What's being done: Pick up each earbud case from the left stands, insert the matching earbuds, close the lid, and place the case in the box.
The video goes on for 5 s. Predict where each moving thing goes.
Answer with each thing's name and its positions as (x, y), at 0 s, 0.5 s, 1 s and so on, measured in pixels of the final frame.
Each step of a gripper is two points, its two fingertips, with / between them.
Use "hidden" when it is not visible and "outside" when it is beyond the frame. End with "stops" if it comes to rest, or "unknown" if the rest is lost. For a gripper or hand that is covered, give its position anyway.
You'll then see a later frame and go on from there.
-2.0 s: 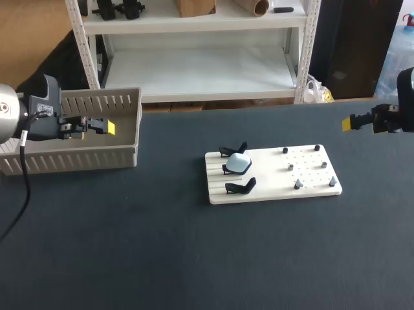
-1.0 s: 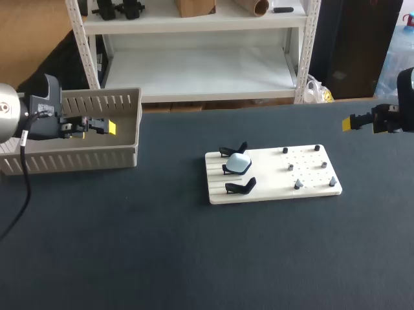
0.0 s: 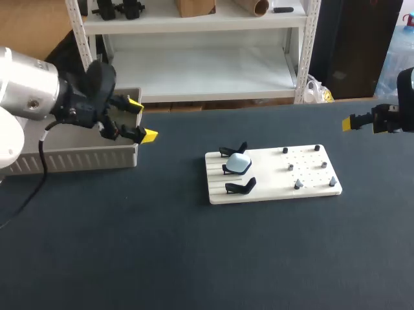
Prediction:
light blue earbud case: (238, 163) (238, 163) (238, 163) (238, 163) (238, 163) (238, 163) (238, 163) (238, 163) (239, 163) (237, 154) (230, 136)
robot's left gripper: (141, 111)/(154, 135) (167, 121)/(168, 148) (194, 140)/(193, 163) (210, 152)/(209, 171) (220, 158)/(219, 174) (227, 158)/(227, 171) (231, 157)/(231, 169) (234, 158)/(234, 169) (237, 161)/(237, 169) (235, 153)/(235, 159) (230, 135)/(230, 142)

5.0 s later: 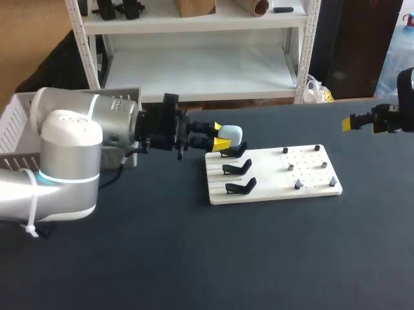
light blue earbud case: (230, 136) (228, 138) (235, 137) (241, 138) (237, 138) stops
robot's left gripper: (230, 135)/(230, 142) (228, 137)/(228, 144) (234, 136)/(235, 143) (240, 137)/(241, 144) (237, 136)/(237, 144) stops
robot's right gripper: (346, 127)/(374, 129) (346, 127)/(374, 129) (343, 118)/(371, 119) (325, 130)/(349, 125) (311, 141)/(333, 132) (284, 151)/(310, 141) (261, 147)/(288, 137) (249, 145)/(278, 136) (243, 145)/(272, 138) (242, 141)/(271, 135) (242, 131)/(272, 125)

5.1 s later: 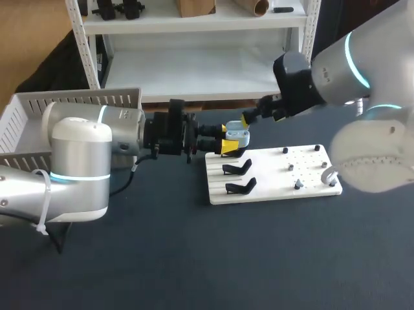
robot's right gripper: (244, 124)/(274, 119) (292, 132)/(322, 120) (322, 161)/(354, 149) (325, 179)/(345, 170) (328, 186)/(346, 179) (329, 185)/(344, 179) (332, 186)/(344, 180) (333, 185)/(343, 181) (335, 183)/(341, 181) (338, 171)/(344, 168) (310, 150)/(317, 147)

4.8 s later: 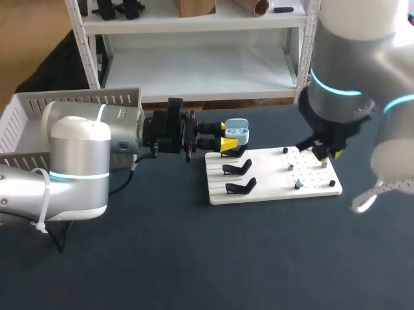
light blue earbud: hidden hidden hidden (265, 134) (258, 130) (251, 128) (246, 126) (247, 126) (250, 128) stops
robot's right gripper: (326, 160)/(333, 156) (282, 142)/(289, 138) (282, 143)/(290, 139) (264, 133)/(272, 132) (264, 133)/(271, 132) (248, 127)/(256, 128) (246, 127)/(253, 128) (244, 123)/(252, 124) (249, 125)/(257, 126) (250, 131)/(258, 131) (249, 131)/(257, 131)

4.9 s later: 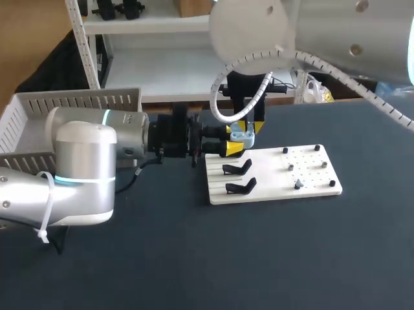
robot's right gripper: (249, 131)/(257, 131) (248, 131)/(256, 132) (250, 133)/(257, 133) (247, 133)/(257, 134) (243, 128)/(257, 130) (262, 121)/(280, 124) (304, 139)/(322, 144) (296, 171)/(311, 176) (299, 180)/(316, 185) (298, 182)/(310, 186) (298, 182)/(309, 186)

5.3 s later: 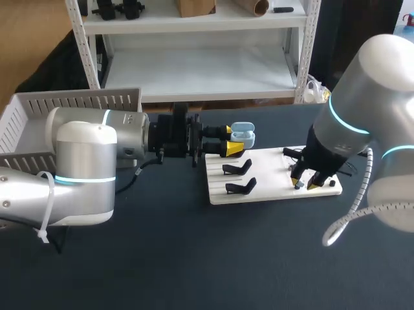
light blue earbud: (299, 183) (300, 184) (302, 181) (295, 169) (283, 153) (270, 136) (265, 127) (251, 127) (241, 125) (241, 127) (241, 130)
robot's right gripper: (298, 183)/(309, 186) (298, 184)/(308, 187) (300, 183)/(307, 185) (307, 167)/(314, 170) (301, 134)/(309, 135) (264, 130)/(272, 129) (265, 126)/(272, 126) (249, 124)/(256, 123) (239, 122)/(245, 120) (237, 125)/(244, 123) (237, 128)/(243, 127)

